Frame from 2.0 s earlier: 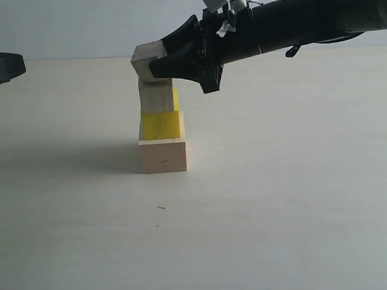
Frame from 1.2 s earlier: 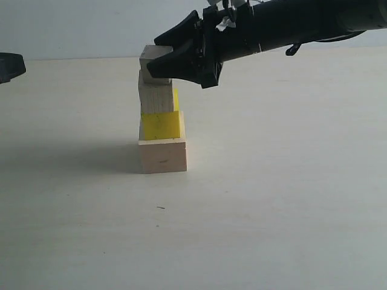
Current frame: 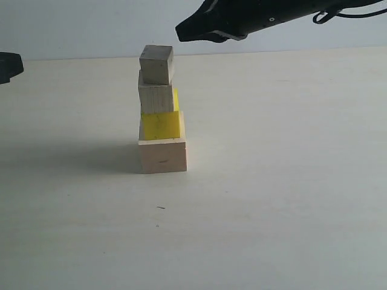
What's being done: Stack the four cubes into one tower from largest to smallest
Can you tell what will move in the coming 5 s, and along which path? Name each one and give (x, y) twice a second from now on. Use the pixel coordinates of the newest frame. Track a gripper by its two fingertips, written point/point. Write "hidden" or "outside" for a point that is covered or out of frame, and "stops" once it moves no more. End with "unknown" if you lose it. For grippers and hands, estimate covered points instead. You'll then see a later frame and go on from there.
robot's left gripper: (22, 61)/(23, 61) (19, 60)/(20, 60) (19, 60)/(19, 60) (17, 60)/(18, 60) (17, 60)/(18, 60) (17, 60)/(18, 60) (17, 60)/(18, 60) (17, 60)/(18, 60) (17, 60)/(18, 60) outside outside
robot's right gripper: (177, 35)/(177, 35) (177, 47)/(178, 47) (175, 56)/(175, 56) (164, 59)/(164, 59) (174, 65)/(174, 65) (169, 57)/(169, 57) (170, 57)/(170, 57) (179, 47)/(179, 46) (181, 24)/(181, 24) outside outside

